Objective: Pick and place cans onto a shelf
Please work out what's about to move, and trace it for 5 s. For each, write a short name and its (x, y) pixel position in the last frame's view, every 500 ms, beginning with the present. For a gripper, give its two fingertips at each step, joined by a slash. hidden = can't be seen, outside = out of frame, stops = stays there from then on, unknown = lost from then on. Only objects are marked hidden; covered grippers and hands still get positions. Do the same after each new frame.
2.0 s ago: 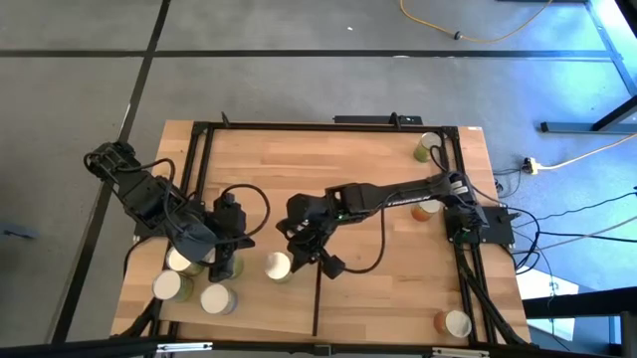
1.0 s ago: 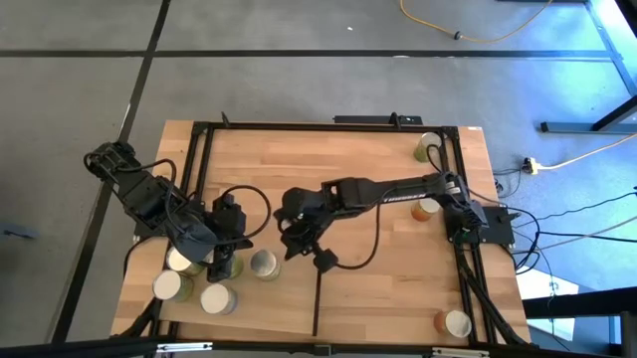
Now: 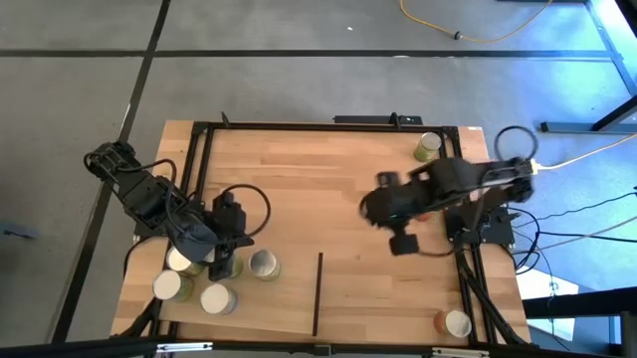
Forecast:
red and yellow can: (426, 208) hidden (426, 208) (426, 208) hidden hidden hidden hidden hidden (336, 201) (321, 230)
robot's left gripper: (254, 243)/(254, 243) (250, 238)/(250, 238) (256, 229)/(256, 229) (260, 222)/(260, 222) (262, 218)/(262, 218) (262, 219)/(262, 219) (261, 219)/(261, 219) (261, 219)/(261, 219) (261, 219)/(261, 219) (260, 224)/(260, 224) (254, 224)/(254, 224)
robot's right gripper: (377, 222)/(377, 222) (410, 214)/(410, 213) (415, 204)/(420, 200) (424, 209)/(429, 206) (422, 210)/(427, 206) (424, 209)/(426, 206) (424, 204)/(424, 204) (418, 195)/(418, 195) (397, 193)/(397, 193) (349, 205)/(349, 205) (336, 233)/(336, 233)

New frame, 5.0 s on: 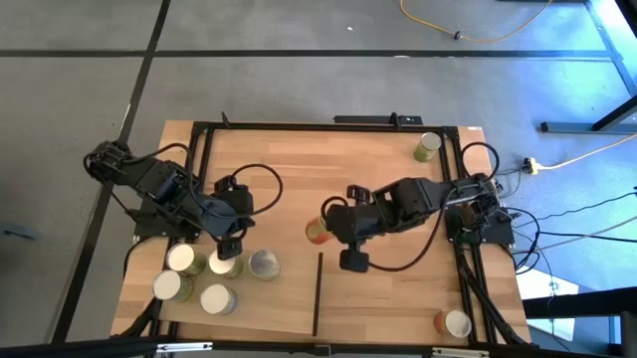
red and yellow can: (321, 230) hidden (306, 212) stops
robot's left gripper: (254, 224)/(254, 224) (253, 224)/(253, 224) (254, 224)/(254, 224) (254, 224)/(254, 224) (254, 224)/(254, 224) (253, 224)/(253, 224) (254, 210)/(254, 210) (262, 185)/(263, 188) (273, 178)/(276, 181) (291, 188)/(293, 190) (297, 194)/(300, 197)
robot's right gripper: (336, 233)/(336, 233) (337, 217)/(337, 217) (315, 213)/(315, 213) (313, 212)/(313, 212) (312, 213)/(311, 211) (310, 209)/(310, 206) (318, 192)/(317, 189) (330, 179)/(330, 176) (345, 175)/(345, 172) (359, 177)/(358, 174) (360, 176)/(360, 173)

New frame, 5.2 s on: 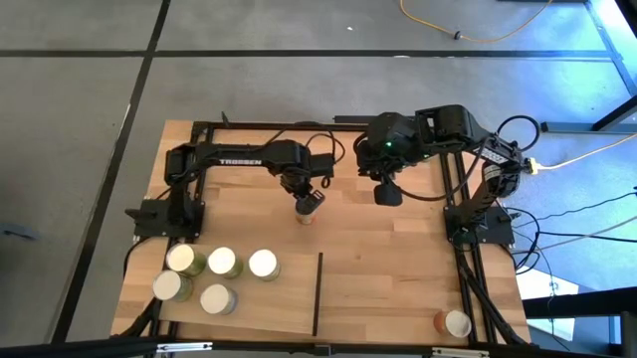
red and yellow can: (306, 210) (306, 210) (306, 210) (306, 209) (307, 207) (306, 212) (306, 204) (301, 194) (290, 207) (282, 250) (263, 290)
robot's left gripper: (298, 192)/(300, 195) (299, 194)/(301, 196) (297, 195)/(300, 198) (299, 196)/(300, 196) (302, 195)/(302, 195) (302, 199)/(302, 199) (301, 194)/(301, 194) (290, 180)/(290, 180) (280, 189)/(280, 189) (276, 229)/(276, 229) (259, 270)/(259, 270)

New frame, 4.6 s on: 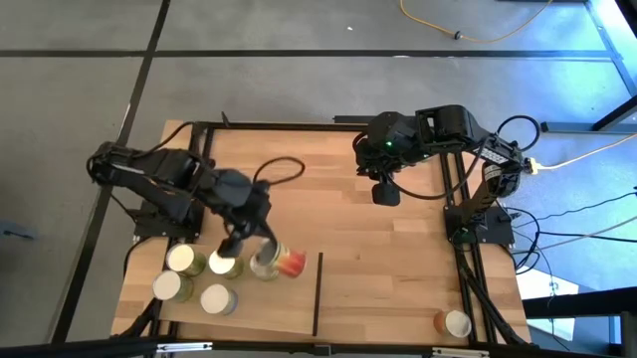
red and yellow can: (281, 259) (259, 298) (253, 303) stops
robot's left gripper: (273, 237)/(273, 237) (255, 277)/(255, 277) (246, 290)/(246, 290) (243, 277)/(243, 277) (248, 278)/(248, 278) (249, 284)/(249, 284) (253, 284)/(253, 286) (248, 289)/(247, 292) (252, 267)/(251, 270) (218, 275)/(218, 276) (198, 288)/(198, 289)

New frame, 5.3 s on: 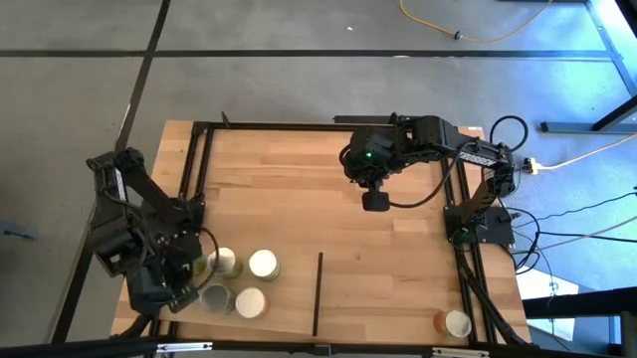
green can: hidden (173, 286) (173, 286) (173, 291) (172, 300) (174, 300) (178, 297) stops
robot's left gripper: (187, 281)/(187, 281) (161, 283)/(161, 283) (161, 284)/(161, 284) (165, 283)/(165, 283) (165, 296)/(165, 296) (169, 292)/(169, 292) (173, 289)/(173, 289) (173, 284)/(173, 284) (203, 262)/(203, 262) (205, 232)/(205, 232) (204, 226)/(204, 226)
robot's right gripper: (352, 183)/(351, 180) (350, 182)/(350, 179) (348, 182)/(348, 179) (349, 182)/(348, 179) (349, 182)/(348, 179) (349, 182)/(348, 179) (348, 182)/(348, 179) (348, 182)/(348, 179) (359, 163)/(360, 160) (384, 147)/(386, 145) (393, 198)/(393, 195)

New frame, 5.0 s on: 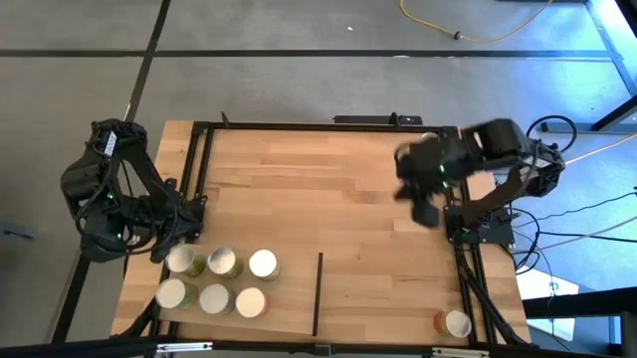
robot's right gripper: (393, 198)/(393, 195) (464, 287)/(463, 285) (452, 296)/(451, 294) (447, 308)/(447, 307) (445, 303)/(443, 300) (451, 307)/(450, 304) (451, 311)/(450, 308) stops

